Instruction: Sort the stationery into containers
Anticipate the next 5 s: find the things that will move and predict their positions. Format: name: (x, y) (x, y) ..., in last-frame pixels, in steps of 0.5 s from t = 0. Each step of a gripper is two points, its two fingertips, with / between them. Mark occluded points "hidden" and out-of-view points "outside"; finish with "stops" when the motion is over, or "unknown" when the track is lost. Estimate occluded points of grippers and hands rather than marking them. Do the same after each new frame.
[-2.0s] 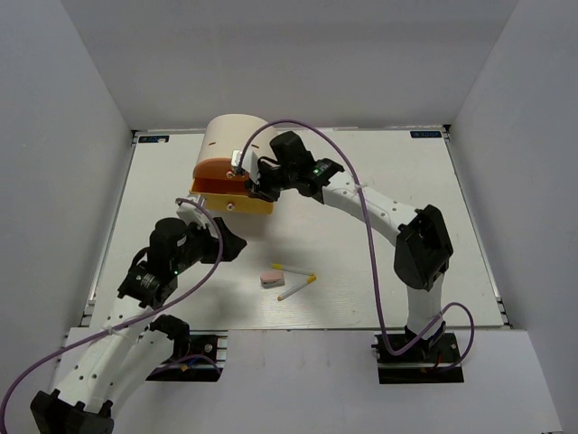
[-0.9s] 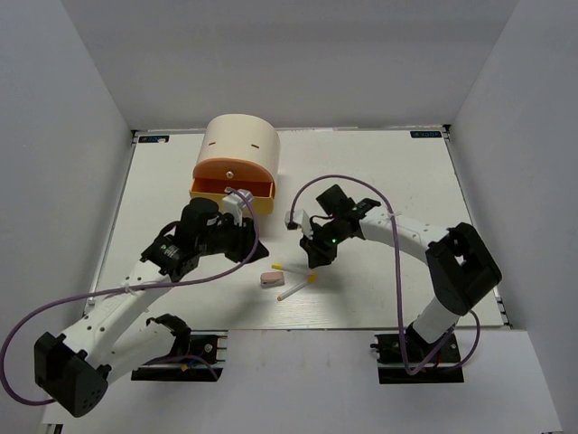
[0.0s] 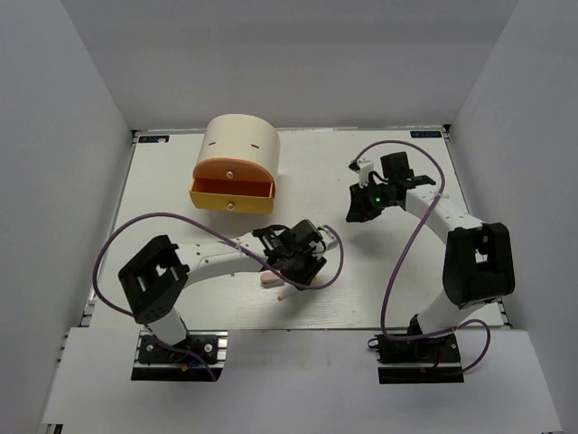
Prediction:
white marker with yellow cap and orange tip: (296, 288) (296, 288) (307, 286) (271, 211) (243, 179) (235, 174) (232, 178) (235, 185) hidden hidden hidden
robot's left gripper: (300, 278)/(308, 287) (297, 284)/(302, 290) (306, 285)/(308, 287) (278, 198)/(280, 198) (239, 185)/(240, 183) (231, 172)/(231, 169) (229, 180)/(229, 178) (230, 188)/(231, 180) (232, 189)/(234, 175) (214, 212)/(231, 194) (201, 256)/(224, 239)
robot's right gripper: (347, 220)/(350, 218) (348, 217)/(351, 215) (346, 216)/(350, 214) (344, 213)/(350, 210) (344, 214)/(349, 210) (344, 216)/(349, 212) (344, 215)/(349, 211) (344, 216)/(349, 212) (339, 223)/(343, 216) (303, 253)/(299, 237) (300, 263)/(296, 251)

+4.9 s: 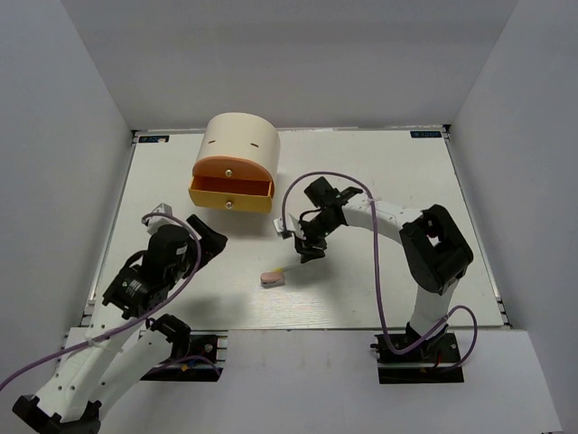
white marker with yellow cap: (294, 266) (294, 266) (301, 254) (264, 189) (233, 188) (237, 183) (242, 192) hidden hidden hidden hidden
robot's left gripper: (202, 254)/(224, 238) (201, 265)/(224, 248) (205, 265)/(229, 251) (210, 255)/(234, 244) (209, 251)/(233, 242) (209, 251)/(233, 241) (211, 248)/(235, 239) (217, 233)/(240, 229) (226, 216)/(240, 213) (225, 209)/(242, 205) (226, 202)/(243, 198)
robot's right gripper: (300, 262)/(296, 249) (295, 264)/(293, 257) (306, 251)/(306, 251) (270, 185)/(270, 185) (240, 189)/(240, 189) (243, 182)/(243, 182) (248, 192)/(249, 183) (263, 181)/(265, 172) (315, 186)/(315, 186) (326, 188)/(327, 187) (332, 199)/(332, 199)

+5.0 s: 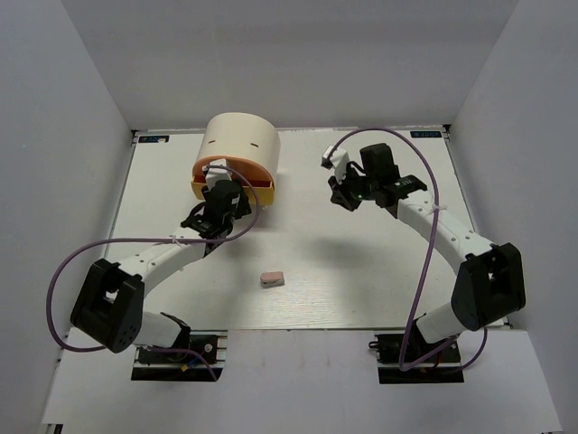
robot's left gripper: (226, 202)/(243, 198) (224, 194)/(240, 189) (224, 194)/(241, 188) (215, 218)/(238, 211) (222, 224)/(243, 224) (228, 225)/(243, 215) (229, 224)/(234, 210) (231, 209)/(235, 198) (234, 207)/(237, 199) (235, 204)/(237, 200) (234, 211)/(236, 207)
robot's right gripper: (332, 199)/(332, 199) (333, 202)/(333, 201) (333, 201)/(334, 201) (333, 204)/(334, 203) (336, 211)/(337, 210) (339, 214)/(340, 213) stops

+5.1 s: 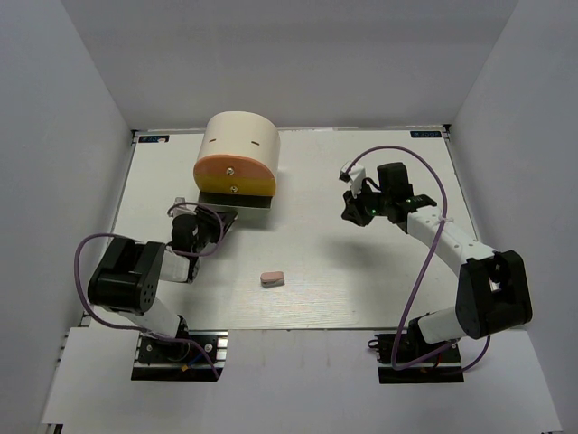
small pink stapler: (272, 279) (272, 279) (272, 279) (272, 279) (269, 270) (261, 243) (242, 202) (238, 203) hidden hidden hidden
robot's left gripper: (233, 217)/(235, 213) (228, 233)/(237, 218) (225, 236)/(240, 223) (206, 266)/(226, 252) (198, 264)/(216, 249) (206, 253)/(211, 250) (211, 250)/(219, 246) (210, 248)/(219, 244) (204, 251)/(216, 245) (198, 252)/(215, 242) (196, 253)/(213, 243)
robot's right gripper: (342, 216)/(344, 214) (332, 226)/(338, 214) (314, 264)/(311, 248) (288, 287)/(282, 270) (272, 279)/(271, 274) (262, 241)/(262, 232) (244, 207)/(245, 199) (246, 202)/(246, 202) (245, 231)/(245, 231) (249, 221)/(249, 221) (246, 211)/(246, 211)

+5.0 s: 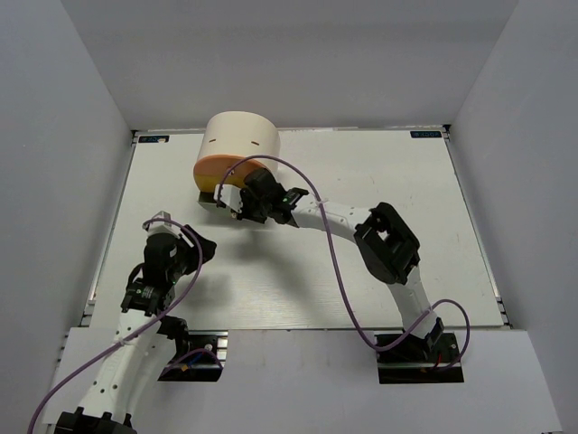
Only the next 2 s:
robot's left gripper: (197, 253)/(213, 243) (196, 254)/(212, 243) (196, 254)/(212, 244) (196, 253)/(215, 241) (200, 239)/(222, 230)
robot's right gripper: (246, 212)/(246, 212) (247, 199)/(247, 199) (248, 201)/(248, 201) (270, 221)/(276, 205) (303, 212)/(321, 191)

